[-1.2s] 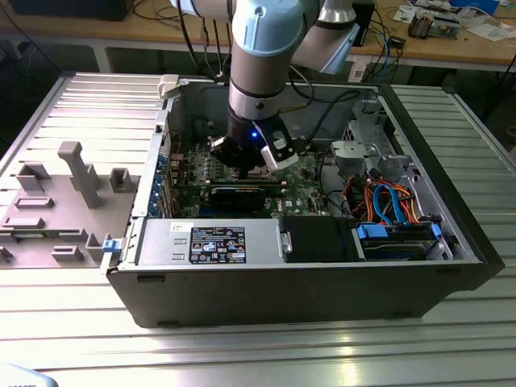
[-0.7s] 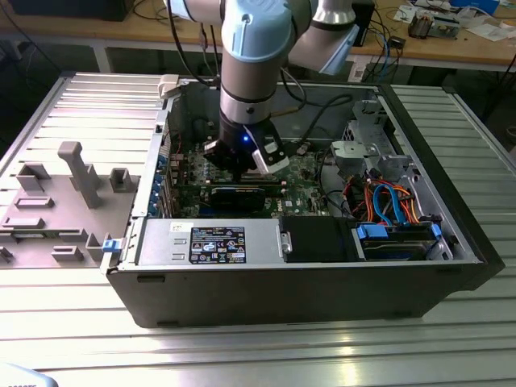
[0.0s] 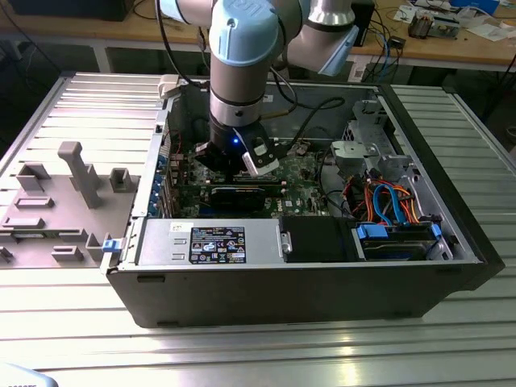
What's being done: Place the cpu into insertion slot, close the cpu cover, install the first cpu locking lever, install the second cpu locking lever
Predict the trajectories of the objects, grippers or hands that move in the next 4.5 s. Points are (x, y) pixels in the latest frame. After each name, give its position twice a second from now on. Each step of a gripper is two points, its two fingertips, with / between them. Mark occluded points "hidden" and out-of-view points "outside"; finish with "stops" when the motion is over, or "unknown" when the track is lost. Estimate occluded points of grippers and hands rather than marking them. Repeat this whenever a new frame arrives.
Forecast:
gripper: (229, 181)/(229, 181) (229, 180)/(229, 180) (229, 180)/(228, 180) (229, 179)/(229, 179) (229, 174)/(229, 174) (233, 177)/(233, 177) (240, 173)/(239, 173) (247, 168)/(247, 168) (249, 164)/(249, 164) (250, 156)/(250, 156)

